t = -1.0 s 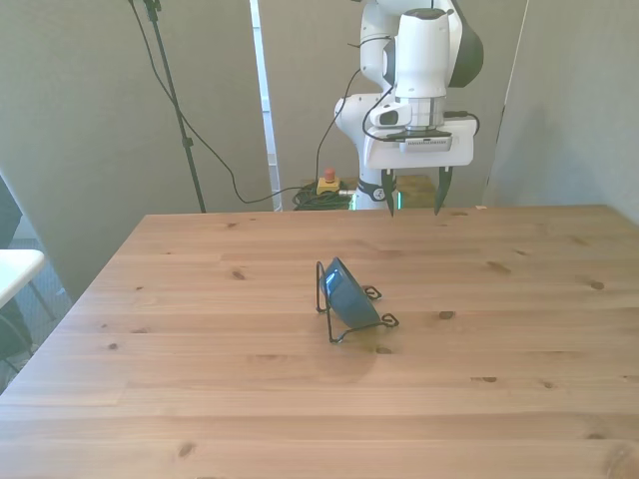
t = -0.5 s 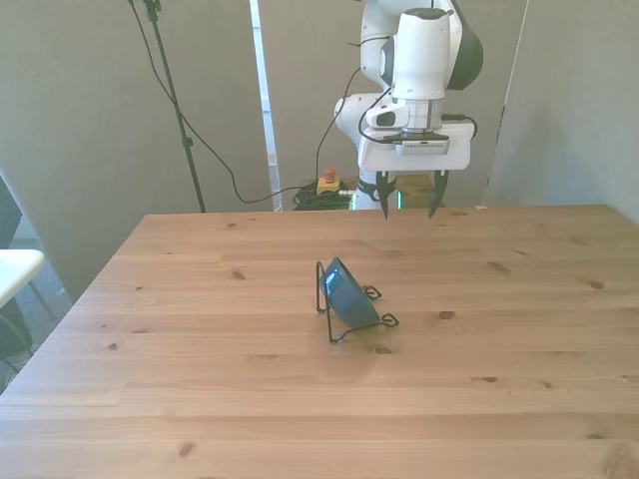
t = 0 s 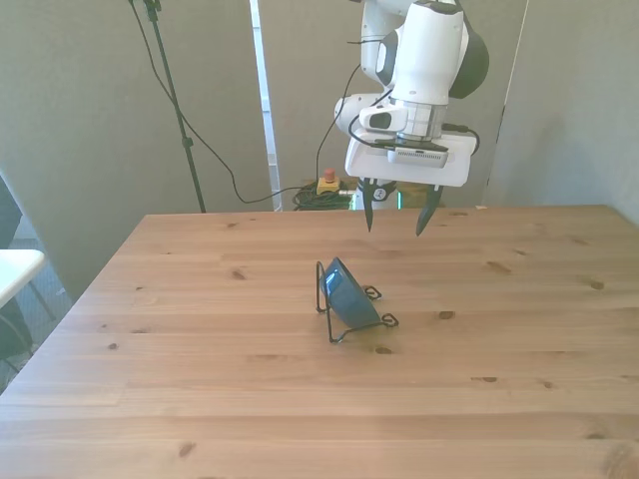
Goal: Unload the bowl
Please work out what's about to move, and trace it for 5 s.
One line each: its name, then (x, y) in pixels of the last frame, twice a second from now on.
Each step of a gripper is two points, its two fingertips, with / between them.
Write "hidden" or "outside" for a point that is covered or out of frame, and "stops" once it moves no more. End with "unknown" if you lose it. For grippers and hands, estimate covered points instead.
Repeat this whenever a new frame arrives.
blue bowl: (349, 295) (349, 295) (349, 295) (349, 295) (349, 295) (349, 295) (349, 295) (349, 295) (349, 296) (351, 289) (384, 289)
gripper: (373, 225)/(417, 229) (345, 225)/(391, 236) (324, 235)/(371, 252) (329, 247)/(376, 267) (332, 258)/(379, 280) (334, 261)/(379, 284) (330, 257)/(374, 282) (333, 259)/(360, 275) (331, 261)/(338, 265) (333, 259)/(333, 259) (354, 247)/(354, 247)

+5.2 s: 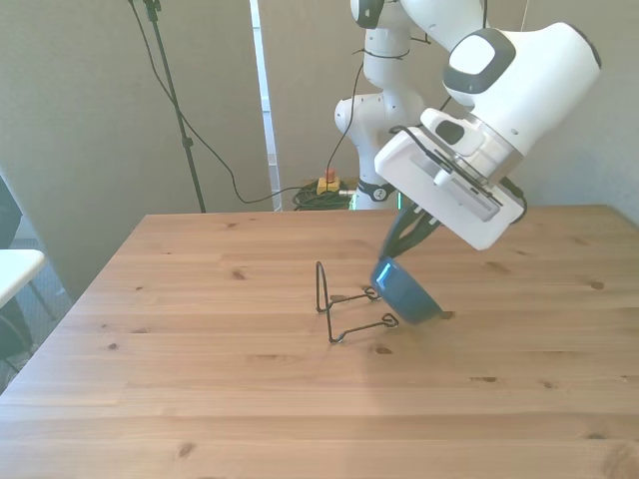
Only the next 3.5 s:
blue bowl: (404, 291) (452, 285) (499, 278) (510, 274) (499, 280) (493, 290) (490, 296) (490, 296)
gripper: (384, 256)/(384, 256) (451, 280)/(451, 280) (485, 260)/(485, 260) (473, 253)/(473, 253) (459, 264)/(459, 264) (453, 277)/(453, 277) (448, 277)/(459, 274) (449, 259)/(483, 255)

